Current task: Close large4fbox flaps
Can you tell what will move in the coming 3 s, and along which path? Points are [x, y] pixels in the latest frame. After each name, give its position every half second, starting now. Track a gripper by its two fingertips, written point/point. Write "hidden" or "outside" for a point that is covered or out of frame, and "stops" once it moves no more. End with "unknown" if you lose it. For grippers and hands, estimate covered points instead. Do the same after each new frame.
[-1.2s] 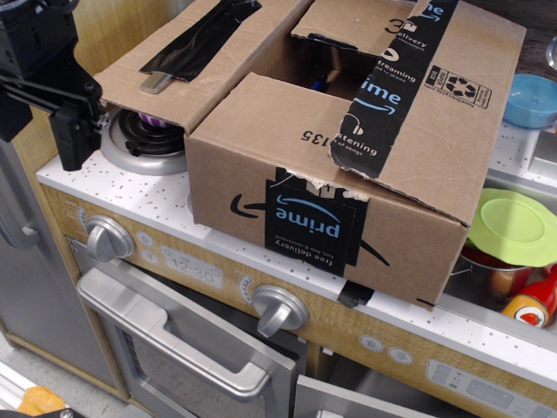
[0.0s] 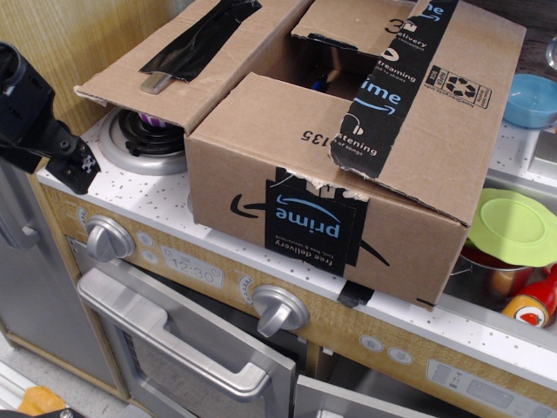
cardboard Prime box with flaps: [339, 139] [340, 139] [341, 139] [344, 140] [348, 141] stops
black robot gripper: [82, 192]/[30, 172] [95, 157]/[40, 133] [107, 122]/[50, 94] [133, 101]/[74, 71] [166, 89]/[108, 59] [224, 100]/[161, 68] [277, 114]/[211, 80]

